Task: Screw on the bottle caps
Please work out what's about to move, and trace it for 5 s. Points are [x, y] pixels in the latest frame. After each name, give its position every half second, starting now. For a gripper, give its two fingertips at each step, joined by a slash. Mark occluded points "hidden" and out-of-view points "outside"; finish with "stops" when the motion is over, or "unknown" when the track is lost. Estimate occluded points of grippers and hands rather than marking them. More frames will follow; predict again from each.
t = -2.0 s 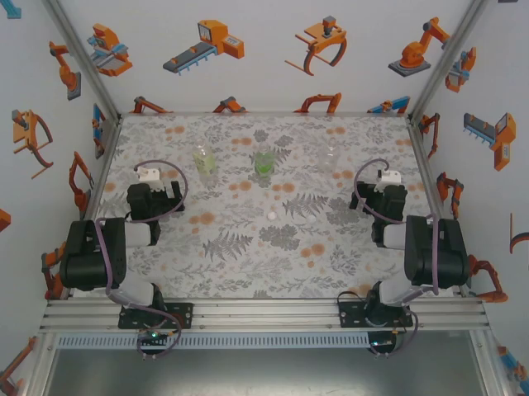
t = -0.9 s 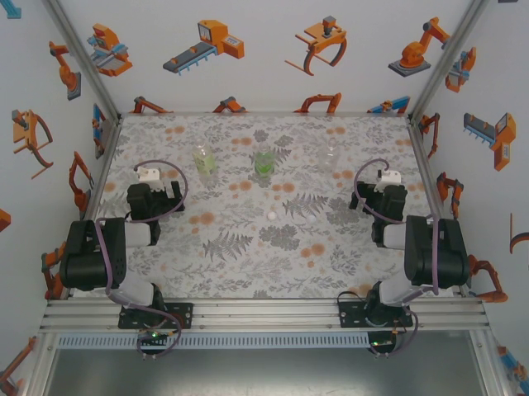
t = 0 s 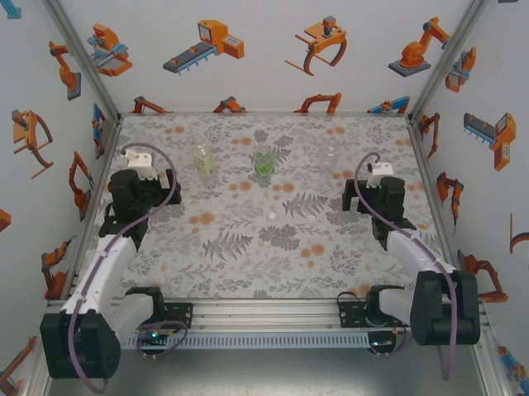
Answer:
clear plastic bottle: [328, 158] [328, 158] [328, 158] [327, 158] [325, 167] [305, 203] [279, 215] [276, 212] [271, 211] [264, 210] [258, 212]
robot's left gripper: [147, 173]/[177, 174] [147, 195]/[176, 189] [147, 198]/[175, 191] [147, 204]/[176, 196] [175, 195]/[199, 192] [225, 189]/[239, 206] [269, 210]/[273, 241] [268, 208]/[273, 239] [260, 207]/[264, 243] [248, 204]/[257, 241] [250, 210]/[257, 246]
robot's right gripper: [346, 184]/[374, 183] [327, 165]/[350, 162] [317, 147]/[339, 144] [317, 148]/[331, 145] [310, 159]/[326, 153] [296, 195]/[306, 186] [265, 218]/[269, 205] [262, 212]/[267, 199] [258, 209]/[261, 196] [250, 211]/[252, 199] [246, 217]/[246, 202]

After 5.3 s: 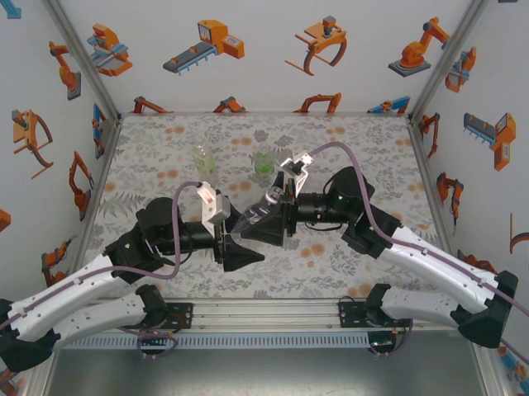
clear plastic bottle: [255, 213] [252, 209] [253, 210] [254, 213] [243, 213] [225, 212] [221, 214] [220, 214] [218, 213] stops
robot's left gripper: [261, 221]/[264, 245] [258, 217]/[261, 239] [258, 206]/[263, 239] [265, 204]/[269, 232] [259, 207]/[264, 227] [231, 205]/[241, 221] [227, 209]/[237, 224] [226, 210]/[237, 225] stops
robot's right gripper: [244, 215]/[245, 200] [255, 197]/[257, 179] [254, 194]/[257, 180] [252, 201]/[255, 187] [256, 203]/[264, 184] [278, 186]/[299, 174] [299, 195]/[319, 196] [300, 209]/[317, 210] [299, 205]/[314, 205] stops

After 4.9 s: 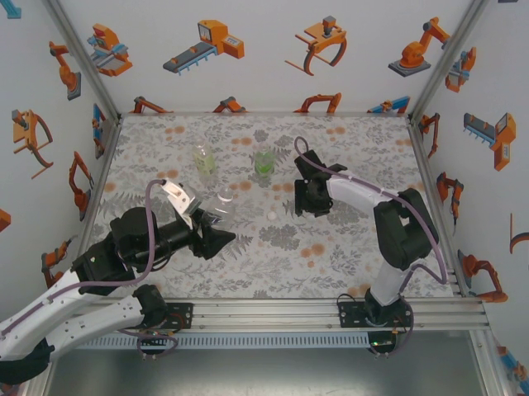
clear plastic bottle: [217, 212] [218, 213] [219, 213] [222, 213] [225, 211] [224, 210] [222, 211] [222, 211] [225, 211] [227, 212] [230, 212]
robot's left gripper: [222, 208]/[233, 222] [223, 209]/[234, 222] [223, 210]/[235, 223] [226, 209]/[238, 222] [229, 209]/[240, 222] [228, 208]/[239, 222] [226, 208]/[238, 221] [226, 208]/[238, 221] [226, 208]/[238, 221] [228, 208]/[240, 221] [234, 208]/[246, 221]
robot's right gripper: [300, 202]/[314, 203] [301, 203]/[315, 204] [302, 208]/[315, 209] [302, 207]/[314, 208] [302, 203]/[314, 204] [302, 202]/[314, 203] [302, 203]/[314, 204] [301, 202]/[313, 203] [302, 205]/[311, 206] [303, 206]/[307, 209] [314, 206]/[322, 212]

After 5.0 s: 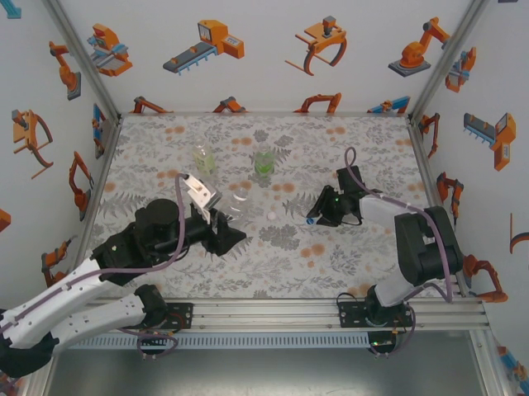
clear plastic bottle: [230, 212] [225, 211] [221, 210] [225, 214] [233, 219] [239, 228] [240, 239] [239, 245] [238, 248] [237, 251] [238, 252]
white and blue bottle cap: [310, 220] [310, 220] [310, 220] hidden hidden [296, 211] [288, 226] [279, 236] [271, 238] [263, 239] [264, 240]
robot's left gripper: [234, 208]/[246, 221] [229, 207]/[241, 221] [225, 207]/[236, 220] [225, 207]/[237, 220] [235, 209]/[246, 222] [246, 221]/[253, 239] [248, 231]/[250, 252] [249, 237]/[250, 259] [247, 240]/[247, 262] [247, 240]/[247, 262] [252, 245]/[251, 266]
robot's right gripper: [314, 205]/[322, 212] [304, 207]/[315, 210] [305, 211]/[315, 212] [304, 210]/[314, 211] [305, 204]/[314, 204] [294, 198]/[303, 195] [283, 219]/[286, 210] [274, 230]/[274, 217] [259, 233]/[258, 221] [257, 238]/[256, 225] [258, 242]/[257, 229]

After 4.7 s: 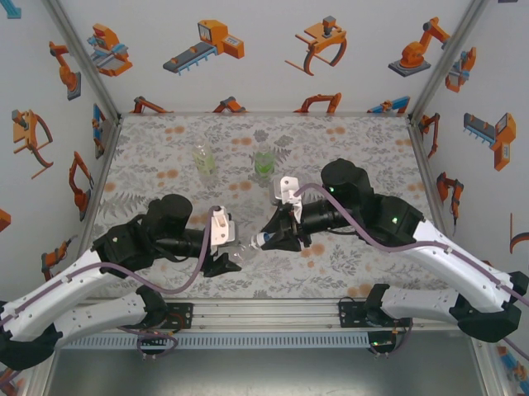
robot's right gripper: [257, 238]/[256, 225] [259, 243]/[257, 230] [256, 225]/[261, 221] [260, 226]/[267, 233] [257, 206]/[276, 209] [265, 241]/[267, 211] [261, 249]/[256, 224] [259, 247]/[255, 229] [255, 231]/[256, 221] [254, 213]/[261, 218] [259, 203]/[273, 204]

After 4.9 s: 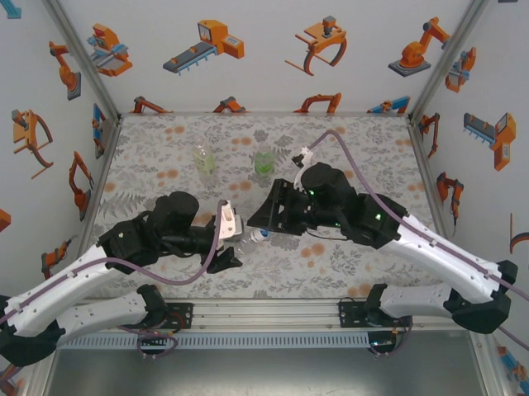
white and blue bottle cap: [261, 234] [262, 239] [263, 243] [262, 243] [259, 238] [259, 234] [262, 238] [263, 241] [263, 244] [263, 245] [260, 240]
robot's left gripper: [248, 237]/[250, 257] [252, 244]/[251, 265] [253, 247]/[251, 268] [253, 247]/[251, 268] [250, 242]/[250, 263] [245, 239]/[248, 258] [253, 242]/[253, 262] [257, 250]/[254, 270] [256, 251]/[253, 272] [255, 251]/[252, 272] [253, 247]/[252, 267]
robot's right gripper: [255, 204]/[269, 209] [265, 218]/[273, 199] [263, 246]/[260, 222] [260, 246]/[257, 229] [255, 230]/[257, 219] [259, 213]/[267, 218] [257, 206]/[272, 206] [265, 236]/[269, 213] [262, 248]/[259, 228] [258, 247]/[256, 230] [255, 233]/[257, 222]

